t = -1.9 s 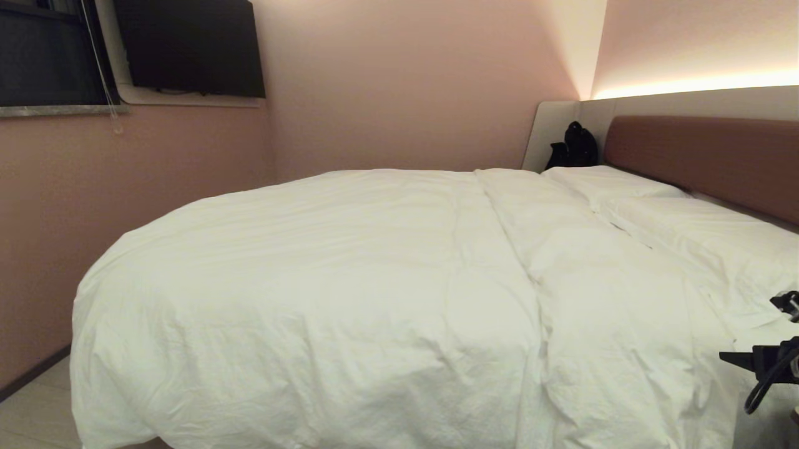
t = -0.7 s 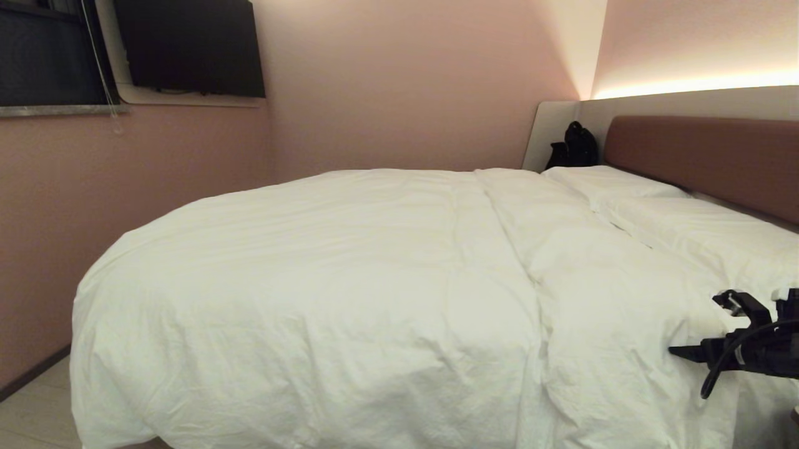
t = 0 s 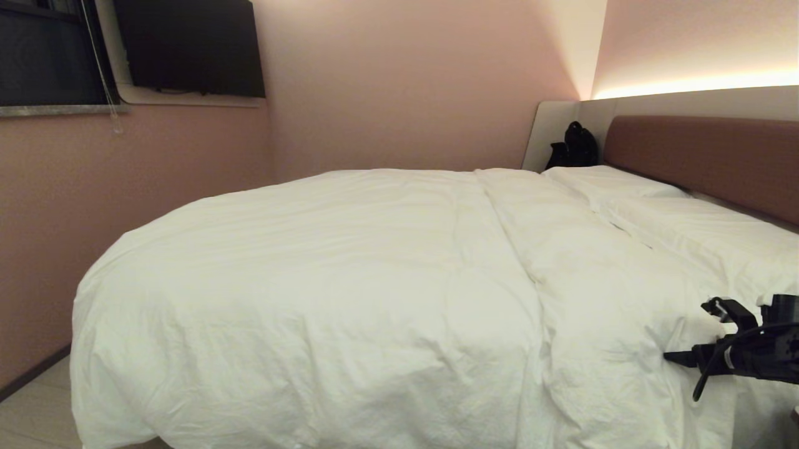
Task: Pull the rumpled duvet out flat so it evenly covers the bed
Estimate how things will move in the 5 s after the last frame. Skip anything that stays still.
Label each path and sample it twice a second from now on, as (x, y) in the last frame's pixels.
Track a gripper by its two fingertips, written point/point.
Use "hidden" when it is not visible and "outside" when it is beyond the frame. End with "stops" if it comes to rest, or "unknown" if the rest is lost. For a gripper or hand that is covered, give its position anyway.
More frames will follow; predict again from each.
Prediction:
robot's right gripper: (659, 354)/(705, 351) (669, 357)/(689, 355) (679, 353)/(679, 353) (696, 348)/(696, 347) (736, 344)/(736, 344) (747, 359)/(748, 359) (745, 365)/(746, 365) (722, 367)/(758, 370) (720, 358)/(773, 361) (728, 322)/(792, 324) (761, 255)/(781, 256)

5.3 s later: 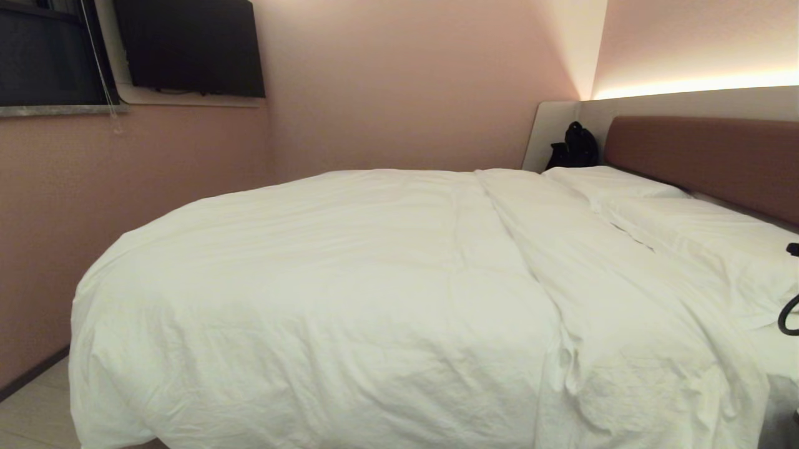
robot's right gripper: (786, 249)/(786, 249) outside outside outside outside outside outside outside outside outside outside

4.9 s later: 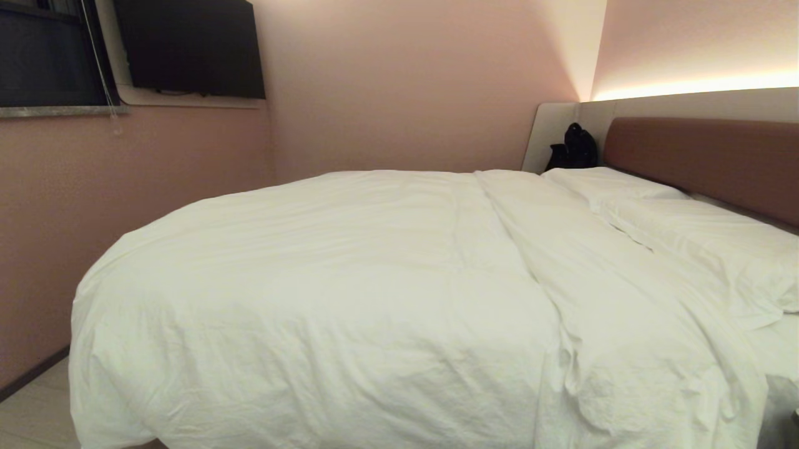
white duvet: (412, 316) (412, 316) (412, 316) (413, 316) (428, 317) (460, 317) (486, 316) (508, 314) (526, 313) (543, 312) (559, 310)

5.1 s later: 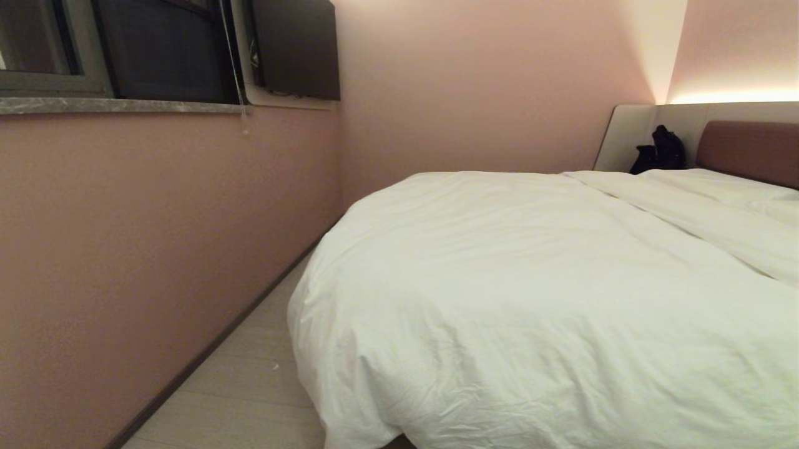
white duvet: (563, 309) (579, 307) (595, 305) (609, 304) (623, 303) stops

